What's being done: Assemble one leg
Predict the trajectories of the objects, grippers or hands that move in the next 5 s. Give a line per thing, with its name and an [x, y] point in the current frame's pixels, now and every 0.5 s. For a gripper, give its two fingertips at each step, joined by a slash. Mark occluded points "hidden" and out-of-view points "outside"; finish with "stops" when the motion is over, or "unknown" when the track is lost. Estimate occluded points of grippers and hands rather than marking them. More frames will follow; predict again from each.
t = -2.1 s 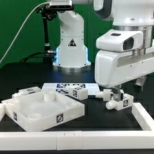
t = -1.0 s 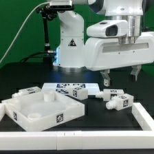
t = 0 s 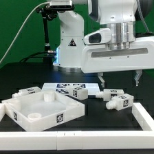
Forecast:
white table leg with tags: [121, 102] [121, 102] [121, 102] [121, 102] [121, 102] [122, 103] [128, 100] [141, 94] [138, 95] [137, 95] [137, 95]
gripper: [109, 87]/[133, 85] [111, 91]/[133, 93] [109, 101]/[129, 104] [108, 101]/[129, 105] [115, 99]/[137, 102] [121, 100]/[131, 101] [130, 97]/[139, 98] [139, 92]/[149, 93] [136, 92]/[145, 92] [134, 93]/[143, 93] [124, 82]/[145, 82]

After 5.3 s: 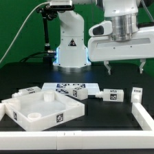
white square tabletop: [44, 110] [44, 110] [44, 110] [44, 110] [44, 110] [44, 110] [44, 110] [44, 110] [54, 111] [68, 113] [94, 116]
gripper: [115, 74]/[138, 73] [109, 77]/[131, 73] [73, 87]/[91, 79] [68, 88]/[84, 80] [32, 96]/[51, 87] [20, 100]/[41, 92] [7, 106]/[29, 97] [7, 119]/[30, 110] [15, 116]/[23, 113] [31, 116]/[33, 115] [61, 119]/[63, 119]

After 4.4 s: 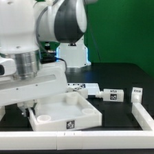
white square tabletop: [63, 113] [89, 116] [106, 117] [110, 117] stops
gripper: [27, 116]/[29, 115] [55, 118]/[57, 118] [74, 120]/[76, 120] [69, 120]/[81, 120] [65, 96]/[90, 94] [70, 91]/[95, 88] [78, 84]/[101, 82] [73, 85]/[95, 84] [70, 86]/[91, 85] [72, 89]/[91, 88] [71, 90]/[90, 90]

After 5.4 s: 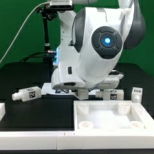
white table leg with tags: [81, 92] [83, 85] [90, 76] [110, 71] [118, 75] [122, 83] [127, 90] [141, 96] [141, 104] [140, 108] [138, 109]
gripper: [74, 91]/[87, 91] [78, 80]/[87, 80] [83, 74]/[92, 74] [109, 66]/[120, 65] [106, 72]/[117, 71] [107, 80]/[119, 80] [116, 88]/[128, 88] [133, 91]/[144, 90] [133, 98]/[145, 97] [132, 105]/[144, 103] [132, 105]/[144, 104]

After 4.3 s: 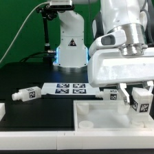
white table leg with tags: [141, 107] [139, 108] [138, 110] [137, 110] [137, 110] [137, 110] [138, 110] [140, 110] [138, 110] [138, 109] [136, 109]
gripper: [133, 104]/[144, 102] [132, 105]/[144, 104] [127, 106]/[148, 104] [125, 106]/[152, 103] [132, 96]/outside [131, 93]/outside [121, 101]/[152, 98] [133, 102]/[147, 101] [133, 100]/[146, 101] [137, 99]/[147, 104] [130, 98]/[153, 105]

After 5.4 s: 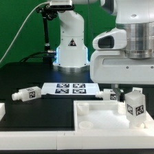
white table leg with tags: [136, 109] [136, 109] [139, 109] [139, 109] [137, 109] [136, 109] [138, 109] [139, 110] stops
gripper: [125, 101]/outside [127, 104]/outside [133, 103]/[148, 102] [132, 102]/[145, 104] [137, 100]/[142, 104] [133, 99]/[149, 106] [127, 102]/outside [134, 103]/outside [136, 104]/[147, 107] [145, 104]/[149, 109] [136, 102]/outside

